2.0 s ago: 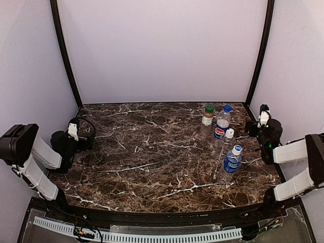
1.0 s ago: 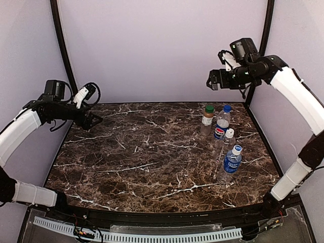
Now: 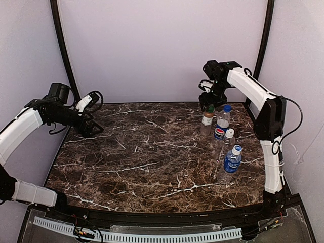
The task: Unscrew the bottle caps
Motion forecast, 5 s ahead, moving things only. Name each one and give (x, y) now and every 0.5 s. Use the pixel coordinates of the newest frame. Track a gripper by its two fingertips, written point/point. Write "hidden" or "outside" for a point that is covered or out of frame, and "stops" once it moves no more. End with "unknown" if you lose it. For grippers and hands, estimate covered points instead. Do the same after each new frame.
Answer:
coffee bottle with white and brown label: (207, 121) (203, 120) (185, 117) (153, 115) (122, 113) (109, 107) (104, 100) (103, 96) (103, 98) (104, 101) (103, 106)
green bottle cap: (209, 108) (206, 106) (190, 103) (163, 101) (136, 99) (129, 96) (128, 99) (127, 95) (127, 97) (127, 101) (126, 107)
robot's left gripper: (93, 118)/(102, 130) (93, 118)/(102, 130) (89, 108)/(97, 121) (97, 96)/(100, 127) (112, 105)/(115, 127) (110, 102)/(113, 117) (105, 92)/(108, 106) (103, 89)/(107, 103) (104, 92)/(108, 106) (104, 93)/(107, 106) (103, 96)/(105, 111)
robot's right gripper: (203, 111)/(214, 107) (205, 111)/(211, 109) (182, 91)/(188, 89) (139, 96)/(144, 94) (126, 102)/(132, 100) (125, 101)/(138, 99) (125, 96)/(134, 99) (124, 97)/(131, 100) (125, 98)/(131, 101) (125, 99)/(131, 102) (123, 106)/(127, 105)

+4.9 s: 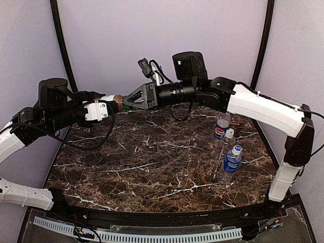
coffee bottle with white and brown label: (104, 102) (100, 129) (102, 136) (104, 135) (107, 119) (108, 106) (107, 105) (107, 105) (107, 115) (107, 134) (106, 140)
green bottle cap: (127, 103) (123, 132) (125, 140) (126, 138) (129, 117) (130, 103) (129, 101) (129, 102) (128, 114) (130, 139) (141, 132)
robot's left gripper: (104, 95)/(106, 109) (104, 124)/(102, 140) (107, 132)/(103, 147) (108, 130)/(105, 146) (109, 111)/(110, 127) (106, 96)/(109, 111) (106, 97)/(109, 111) (106, 97)/(109, 111) (106, 102)/(109, 116) (110, 131)/(107, 146) (105, 137)/(102, 151)
robot's right gripper: (124, 104)/(128, 104) (121, 140)/(123, 128) (126, 148)/(123, 138) (128, 150)/(125, 127) (129, 135)/(141, 99) (126, 88)/(146, 87) (126, 105)/(136, 106) (126, 103)/(134, 103) (126, 112)/(131, 108) (131, 149)/(130, 136) (150, 141)/(146, 132)

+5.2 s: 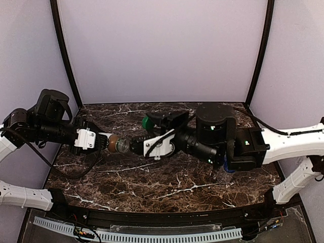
coffee bottle with white and brown label: (105, 140) (91, 102) (80, 89) (86, 98) (88, 108) (89, 111) (94, 112) (122, 110) (165, 107) (171, 117) (171, 118)
green bottle cap: (148, 123) hidden hidden (150, 176) stops
robot's left gripper: (104, 132)/(102, 147) (73, 86)/(82, 95) (80, 92)/(87, 101) (88, 100)/(93, 111) (95, 110)/(95, 124) (98, 113)/(98, 127) (99, 114)/(99, 127) (94, 104)/(98, 133) (93, 108)/(99, 135) stops
robot's right gripper: (148, 126)/(148, 114) (140, 138)/(145, 132) (153, 174)/(158, 169) (142, 170)/(156, 155) (110, 90)/(121, 64) (86, 100)/(94, 84) (87, 96)/(93, 87) (119, 90)/(125, 84) (164, 86)/(170, 83) (165, 105)/(171, 103) (165, 108)/(173, 104)

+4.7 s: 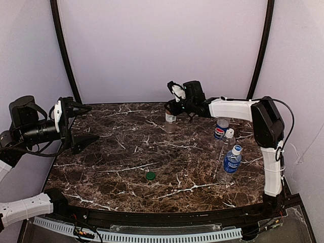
clear Pepsi bottle: (221, 127) (221, 127) (221, 127) (221, 127) (221, 127) (227, 123) (166, 80) (112, 115) (83, 136) (80, 129) (78, 113)
blue bottle cap: hidden hidden (227, 108) (227, 108) (227, 108) hidden (178, 61) (123, 96) (94, 116) (94, 111) (100, 105)
robot's left gripper: (91, 108)/(99, 136) (92, 108)/(99, 136) (80, 111)/(92, 130) (66, 131)/(81, 134) (67, 133)/(82, 137) (67, 133)/(82, 137) (64, 110)/(79, 128) (76, 123)/(84, 147) (85, 134)/(89, 150) (83, 126)/(86, 137) (76, 96)/(81, 106)
robot's right gripper: (166, 106)/(171, 104) (164, 111)/(175, 105) (177, 77)/(195, 73) (215, 106)/(232, 104) (221, 109)/(230, 108) (226, 105)/(232, 104) (171, 62)/(178, 58) (91, 118)/(95, 113) (86, 122)/(90, 117) (96, 117)/(109, 108) (102, 101)/(113, 100)

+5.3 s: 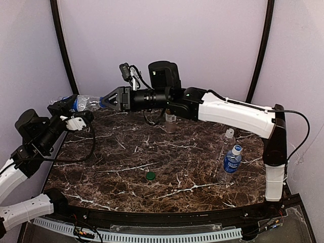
clear Pepsi bottle: (77, 104) (77, 103) (77, 103) (80, 108) (84, 132) (86, 146) (85, 144) (86, 132) (88, 119) stops
blue bottle cap: (104, 102) (103, 101) (103, 102) (105, 107) (106, 137) (107, 154) (106, 149) (108, 134) (111, 119) (111, 116) (112, 119)
robot's left gripper: (76, 95)/(81, 104) (76, 94)/(80, 103) (77, 95)/(81, 104) (79, 99)/(82, 108) (86, 128)/(87, 138) (89, 142)/(89, 151) (88, 141)/(88, 149) (90, 127)/(91, 135) (87, 111)/(90, 119) stops
robot's right gripper: (102, 102)/(110, 103) (103, 103)/(106, 103) (102, 102)/(106, 103) (102, 107)/(106, 107) (105, 145)/(105, 136) (109, 157)/(105, 152) (111, 153)/(101, 140) (108, 150)/(112, 117) (114, 111)/(128, 104) (107, 115)/(114, 114) (109, 118)/(113, 118)

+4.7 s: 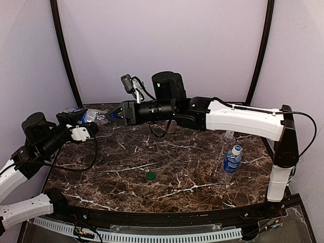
clear Pepsi bottle: (87, 116) (88, 119) (93, 146) (93, 152) (93, 150) (91, 141) (83, 119) (81, 114) (81, 116) (83, 122) (84, 125)
blue bottle cap: (112, 117) (113, 120) (116, 154) (116, 160) (125, 160) hidden hidden hidden (167, 174) stops
robot's left gripper: (87, 110)/(90, 117) (88, 112)/(91, 119) (95, 139)/(95, 147) (96, 148)/(96, 155) (95, 147)/(95, 154) (91, 138)/(92, 145) (82, 113)/(86, 119) (82, 113)/(86, 120) (82, 112)/(87, 120) (88, 118)/(91, 130) (91, 123)/(93, 135)
robot's right gripper: (106, 117)/(113, 116) (110, 121)/(113, 120) (115, 157)/(114, 149) (118, 162)/(114, 159) (121, 161)/(117, 157) (137, 135)/(138, 128) (157, 166)/(160, 162) (163, 174)/(166, 170) (156, 175)/(167, 160) (124, 104)/(134, 89) (82, 113)/(89, 97)

